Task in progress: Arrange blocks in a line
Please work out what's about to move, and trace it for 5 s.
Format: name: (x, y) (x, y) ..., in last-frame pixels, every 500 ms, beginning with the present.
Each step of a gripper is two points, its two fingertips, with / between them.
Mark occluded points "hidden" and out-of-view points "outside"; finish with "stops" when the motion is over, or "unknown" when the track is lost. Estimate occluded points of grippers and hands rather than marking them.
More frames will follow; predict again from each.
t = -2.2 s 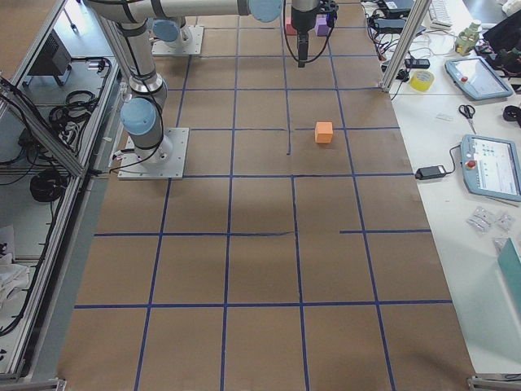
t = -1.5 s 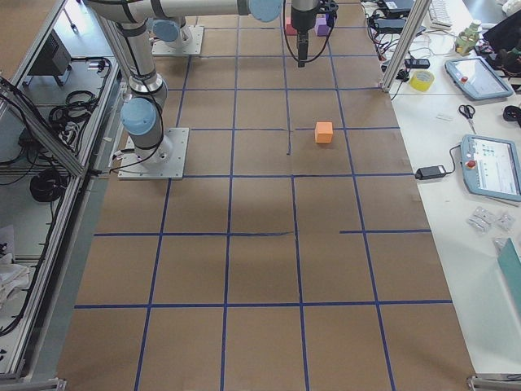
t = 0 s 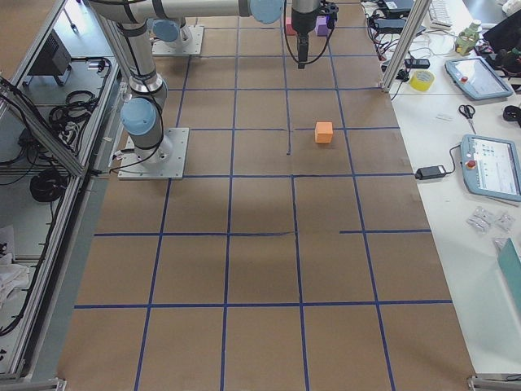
orange block: (324, 133) (324, 133) (324, 133) (324, 133) (324, 133) (324, 133) (324, 133) (324, 133) (324, 133) (324, 132) (320, 112)
robot's right gripper: (300, 51)/(301, 68) (301, 51)/(301, 68) (301, 52)/(302, 69) (301, 53)/(302, 70) (311, 57)/(312, 73) (328, 84)/(330, 101) (326, 106)/(329, 122) (322, 120)/(325, 136) (323, 125)/(326, 140) (324, 128)/(325, 139) (328, 121)/(329, 131)

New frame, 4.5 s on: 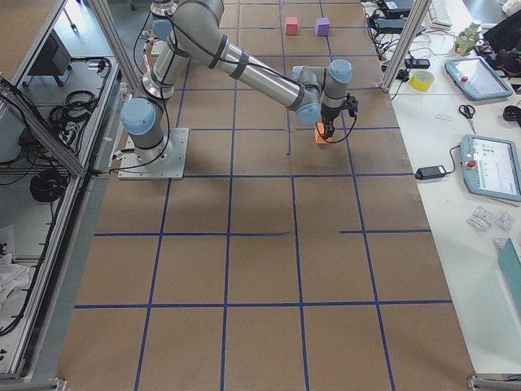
orange block: (324, 133) (320, 113) (317, 93) (313, 73) (310, 70) stops
robot's left gripper: outside outside outside outside outside outside outside outside outside/(298, 5) (307, 18)/(310, 28) (314, 34)/(316, 45)
robot's right gripper: (324, 128)/(325, 139) (327, 122)/(329, 132) (323, 91)/(325, 101) (313, 69)/(313, 77) (309, 65)/(309, 73) (309, 62)/(309, 75) (312, 52)/(312, 65) (306, 34)/(306, 48) (292, 28)/(290, 43) (285, 33)/(283, 48) (290, 34)/(290, 51)

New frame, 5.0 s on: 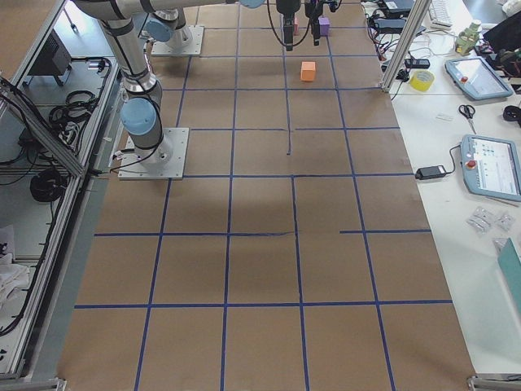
orange block: (308, 72) (308, 72) (308, 72) (310, 64) (313, 49) (314, 37) (312, 28) (310, 19) (309, 15) (309, 19) (309, 23)
robot's left gripper: (314, 35)/(317, 46) (314, 49)/(318, 60) (310, 64)/(314, 75) (310, 69)/(312, 77) (314, 52)/(314, 60) (317, 26)/(318, 33) (315, 13)/(316, 20) (311, 13)/(312, 19) (308, 17)/(309, 23) (308, 21)/(309, 26) (308, 24)/(309, 29)

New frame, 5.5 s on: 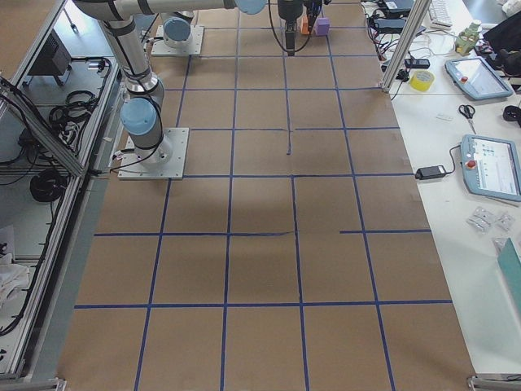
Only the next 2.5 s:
robot's left gripper: (308, 26)/(310, 31) (308, 25)/(310, 31) (308, 17)/(311, 26) (306, 5)/(309, 14) outside/(302, 7) outside

